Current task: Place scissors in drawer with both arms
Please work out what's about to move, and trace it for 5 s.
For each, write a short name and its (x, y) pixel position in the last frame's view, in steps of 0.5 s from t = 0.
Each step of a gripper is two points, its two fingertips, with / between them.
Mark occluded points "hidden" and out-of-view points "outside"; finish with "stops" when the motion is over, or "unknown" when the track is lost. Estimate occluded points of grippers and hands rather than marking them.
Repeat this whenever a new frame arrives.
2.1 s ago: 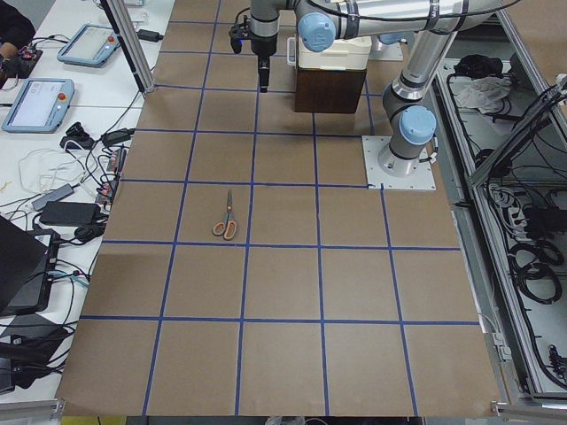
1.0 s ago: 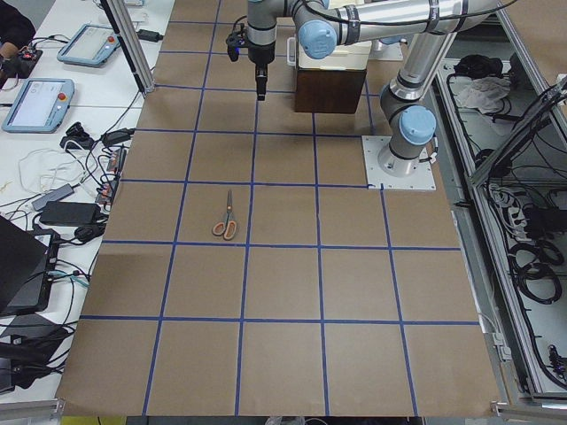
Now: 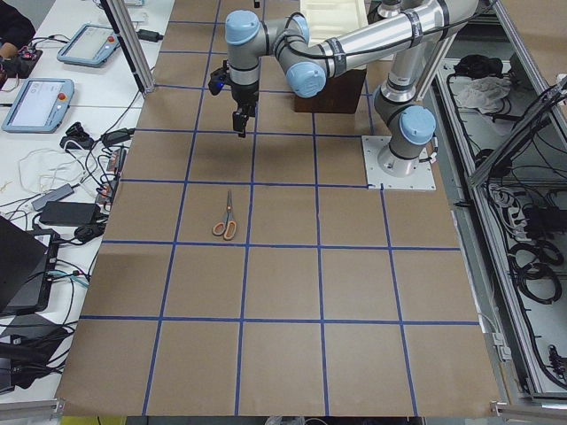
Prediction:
orange-handled scissors: (227, 219) (227, 219) (227, 219) (227, 219) (227, 219) (227, 219) (227, 219) (225, 219) (223, 219) (221, 201) (219, 183)
robot's left gripper: (242, 138)/(251, 119) (234, 163)/(251, 147) (227, 187)/(251, 176) (218, 200)/(244, 196) (214, 209)/(240, 207) (215, 212)/(239, 212) (217, 215)/(239, 215) (218, 216)/(237, 216) (221, 216)/(230, 217) (217, 196)/(225, 197) (216, 170)/(225, 171)
robot's right gripper: (256, 10)/outside (258, 19)/(245, 10) (261, 24)/(244, 18) (265, 27)/(246, 24) (265, 28)/(246, 26) (271, 33)/(251, 34) (277, 40)/(257, 44) (283, 44)/(263, 49) (286, 46)/(266, 51) (289, 49)/(269, 54) (289, 50)/(269, 55)

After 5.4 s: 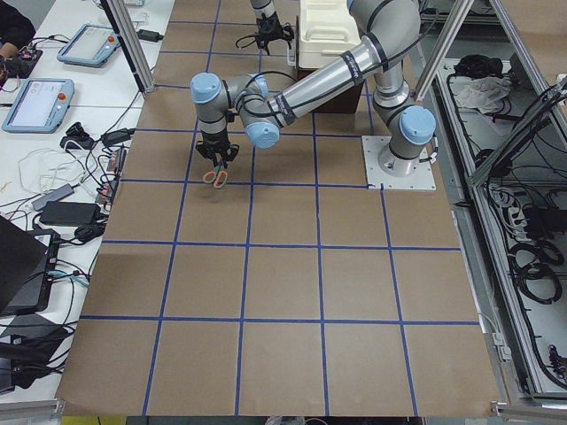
wooden drawer with white handle: (315, 58) (315, 58) (315, 58) (315, 58) (313, 59) (308, 59) (304, 59) (300, 59) (295, 59) (288, 59) (283, 58)
robot's right gripper: (289, 50)/(270, 56) (289, 53)/(270, 58) (288, 55)/(269, 60) (289, 55)/(270, 60) (287, 56)/(268, 61) (281, 59)/(261, 63) (277, 60)/(257, 62) (274, 60)/(254, 62) (269, 58)/(248, 59) (260, 58)/(239, 58) (254, 60)/(234, 60)

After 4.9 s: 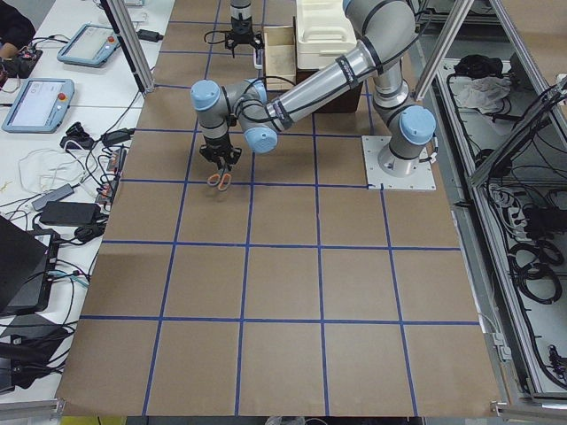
orange-handled scissors: (221, 170) (221, 170) (221, 170) (221, 171) (221, 171) (221, 172) (220, 165) (217, 150) (221, 112) (235, 87) (249, 66)
robot's left gripper: (222, 169)/(230, 170) (222, 169)/(230, 169) (221, 169)/(230, 169) (222, 169)/(230, 170) (222, 170)/(230, 171) (222, 170)/(230, 171) (221, 170)/(229, 170) (217, 148)/(225, 150) (220, 113)/(228, 115) (232, 86)/(240, 87) (249, 64)/(256, 66)
robot's right gripper: (255, 60)/(234, 60) (252, 59)/(231, 58) (251, 59)/(230, 58) (251, 60)/(230, 60) (251, 60)/(231, 59) (251, 57)/(230, 55) (252, 42)/(230, 41) (258, 12)/(237, 9) outside outside outside

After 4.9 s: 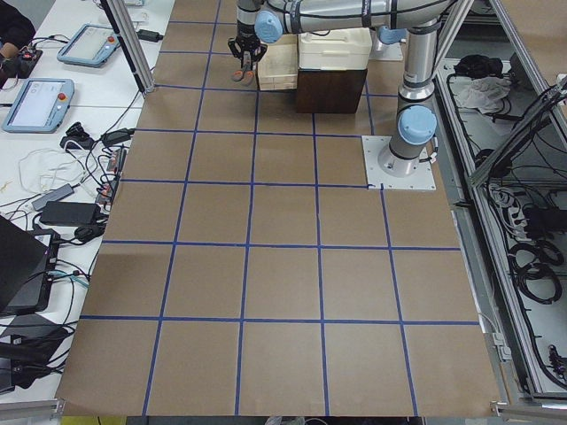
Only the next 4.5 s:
orange-handled scissors: (245, 68) (261, 61) (272, 57) (274, 62) (276, 67) stops
robot's left gripper: (244, 69)/(252, 70) (261, 57)/(268, 58) (270, 57)/(277, 58) (273, 60)/(281, 61) (272, 60)/(284, 60) (267, 55)/(281, 55) (254, 55)/(268, 51) (238, 66)/(251, 52) (235, 87)/(240, 70) (239, 94)/(239, 75)

